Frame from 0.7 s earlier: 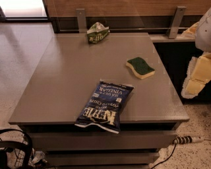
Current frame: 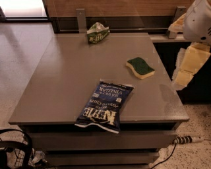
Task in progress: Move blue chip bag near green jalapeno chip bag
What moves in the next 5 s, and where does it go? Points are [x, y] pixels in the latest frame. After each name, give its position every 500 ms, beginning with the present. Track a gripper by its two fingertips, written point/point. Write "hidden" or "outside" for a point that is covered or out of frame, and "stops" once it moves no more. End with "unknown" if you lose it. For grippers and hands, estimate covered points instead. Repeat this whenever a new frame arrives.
blue chip bag: [105, 106] [105, 106] [105, 106] [105, 106] [103, 107] [101, 108] [101, 107] [102, 106] [102, 106] [104, 103] [111, 95]
robot gripper: [177, 88]/[169, 29] [159, 96]/[148, 42] [141, 105]/[128, 56] [129, 114]/[114, 69] [122, 125]/[106, 80] [114, 118]/[104, 89] [111, 114]/[104, 95] [110, 111]/[105, 99] [110, 111]/[105, 99] [112, 108]/[107, 96] [119, 100]/[114, 88]

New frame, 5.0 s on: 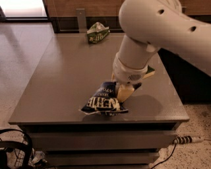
blue chip bag: [111, 95] [132, 66] [152, 37] [154, 23] [152, 18] [148, 18] [138, 22] [131, 24] [126, 26] [123, 26] [122, 26]
robot gripper: [119, 100]/[114, 88] [139, 72]/[135, 59] [160, 43]/[156, 30] [160, 29]/[157, 16] [159, 24]/[156, 12] [154, 24]/[151, 12] [145, 26]/[142, 15] [137, 28]/[135, 18] [132, 29]/[130, 20] [129, 30]/[127, 21] [128, 30]/[126, 21]

